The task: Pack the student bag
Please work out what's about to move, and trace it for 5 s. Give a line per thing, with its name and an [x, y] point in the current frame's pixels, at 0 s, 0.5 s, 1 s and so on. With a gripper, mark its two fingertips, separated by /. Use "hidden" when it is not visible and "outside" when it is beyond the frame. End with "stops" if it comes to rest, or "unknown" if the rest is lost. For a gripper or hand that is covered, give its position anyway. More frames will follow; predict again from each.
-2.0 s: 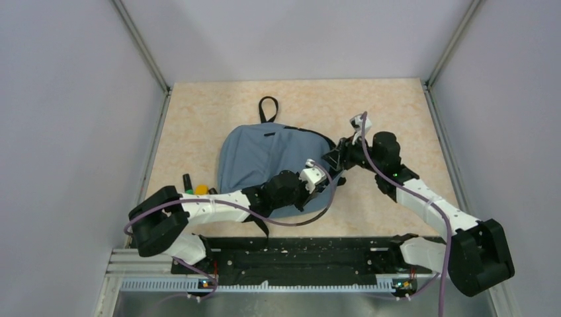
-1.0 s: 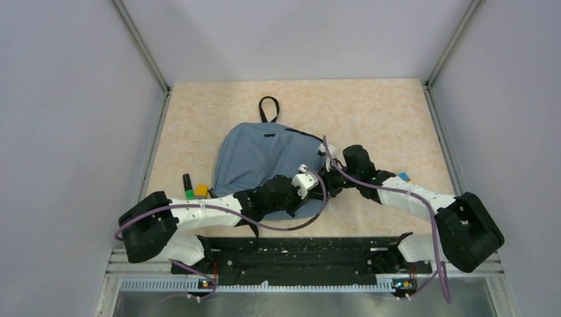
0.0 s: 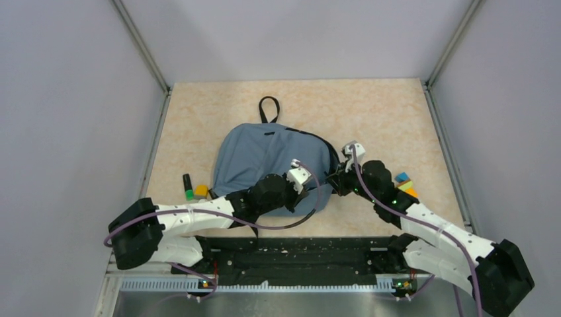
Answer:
robot's left gripper: [307, 193]/[307, 193] [307, 189]/[307, 189] [297, 200]/[297, 200] [294, 167]/[312, 177] [292, 169]/[311, 176] [294, 164]/[313, 172] [272, 140]/[293, 143] [269, 137]/[290, 138] [290, 146]/[290, 146] [292, 151]/[292, 152] [290, 151]/[291, 152]
robot's right gripper: [327, 177]/[328, 177] [334, 170]/[334, 170] [349, 160]/[349, 160] [332, 168]/[343, 165] [332, 192]/[338, 191] [335, 197]/[338, 197] [325, 171]/[342, 168] [307, 143]/[319, 140] [309, 160]/[309, 160] [311, 162]/[322, 160] [305, 154]/[315, 152]

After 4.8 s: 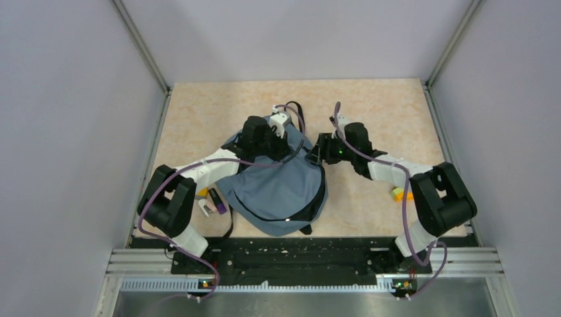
robot's left gripper: [291, 151]/[292, 152] [290, 151]/[291, 151] [290, 151]/[291, 152] [290, 151]/[291, 151] [289, 149]/[290, 150] [290, 148]/[291, 148] [286, 148]/[298, 158] [298, 151]/[313, 166] [292, 149]/[309, 163] [285, 126]/[307, 135] [286, 135]/[307, 142]
robot's right gripper: [306, 156]/[316, 155] [306, 152]/[308, 151] [304, 148]/[310, 146] [304, 147]/[305, 147] [314, 149]/[315, 149] [324, 166]/[324, 166] [326, 170]/[337, 166] [320, 164]/[333, 161] [320, 160]/[326, 159] [322, 160]/[322, 160] [325, 167]/[326, 167]

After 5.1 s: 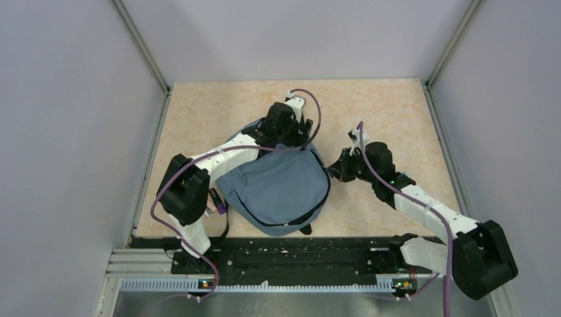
robot's left gripper: [288, 133]/[308, 141] [313, 132]/[324, 149] [324, 156]/[324, 174] [324, 166]/[323, 177] [324, 174]/[324, 174] [325, 161]/[325, 161] [315, 140]/[319, 145] [291, 140]/[312, 146] [303, 151]/[304, 151] [304, 146]/[304, 146] [300, 123]/[300, 123]
robot's right gripper: [327, 169]/[327, 169] [332, 186]/[332, 186] [334, 186]/[334, 186] [335, 186]/[335, 185] [335, 185]/[335, 185] [328, 195]/[328, 195] [328, 195]/[328, 195] [331, 189]/[331, 189] [328, 192]/[328, 192] [325, 196]/[325, 196] [326, 200]/[328, 199]

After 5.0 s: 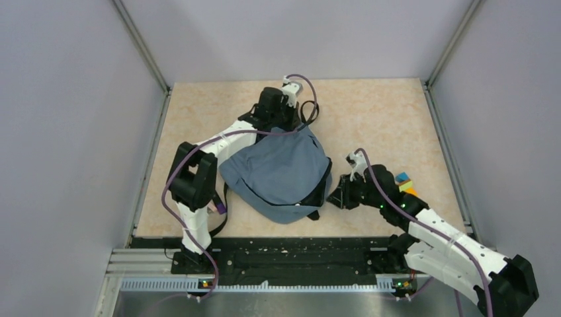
robot's left gripper: [301, 123]/[301, 123] [305, 132]/[305, 132] [301, 138]/[301, 138] [301, 138]/[301, 138] [301, 139]/[301, 139] [299, 136]/[299, 136] [297, 135]/[297, 135] [295, 134]/[295, 134] [294, 133]/[294, 133] [282, 117]/[296, 122] [317, 154]/[331, 161]
robot's right gripper: [326, 199]/[330, 197] [339, 168]/[354, 167] [336, 163]/[344, 172] [329, 163]/[334, 174] [324, 162]/[326, 167] [326, 166]/[326, 166] [334, 177]/[334, 177] [321, 191]/[321, 191] [309, 200]/[309, 200] [320, 197]/[320, 197] [324, 198]/[324, 198]

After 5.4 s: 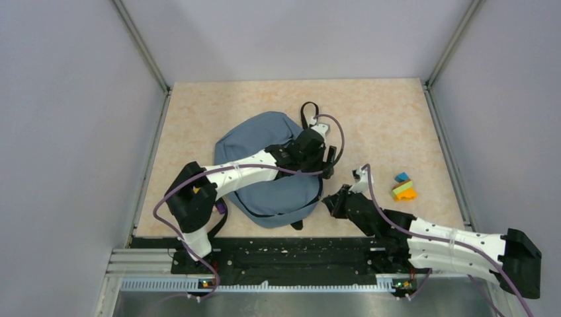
robot's left gripper: [312, 166]/[332, 172] [309, 172]/[330, 179] [300, 177]/[322, 184] [301, 182]/[322, 190] [310, 188]/[326, 194] [309, 194]/[322, 200] [312, 198]/[313, 198] [314, 194]/[314, 194] [321, 186]/[321, 186] [327, 173]/[327, 173] [326, 145]/[326, 145]
robot's right gripper: [324, 199]/[325, 199] [323, 199]/[323, 199] [322, 200]/[323, 200] [322, 201]/[322, 201] [321, 201]/[321, 201] [320, 205]/[321, 205] [319, 204]/[319, 204] [313, 204]/[313, 204] [307, 202]/[307, 202] [312, 197]/[312, 197] [306, 198]/[306, 197]

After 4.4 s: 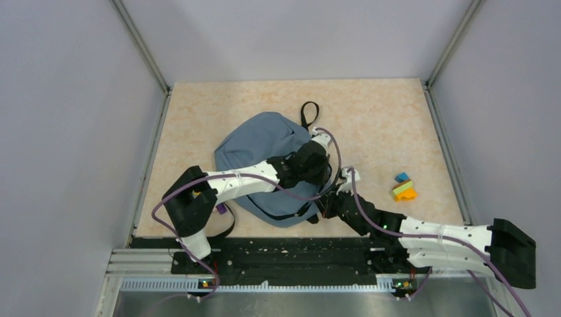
blue-grey backpack: [271, 169] [274, 162] [275, 160] [275, 159] [275, 159] [279, 134] [283, 108] [285, 108] [284, 115] [282, 110] [282, 109]
robot's left gripper: [327, 175]/[327, 175] [327, 149]/[327, 149] [325, 138]/[328, 139] [291, 112]/[312, 117] [264, 143]/[286, 147] [245, 131]/[269, 135] [238, 131]/[262, 135] [234, 135]/[259, 138] [228, 129]/[253, 131] [227, 115]/[253, 118] [225, 119]/[249, 118]
robot's right gripper: [312, 198]/[312, 198] [307, 198]/[307, 198] [301, 198]/[309, 195] [324, 171]/[345, 172] [321, 179]/[334, 179] [315, 113]/[316, 113] [279, 46]/[280, 46] [273, 69]/[274, 68] [271, 97]/[274, 91] [279, 99]/[299, 75] [312, 101]/[340, 89]

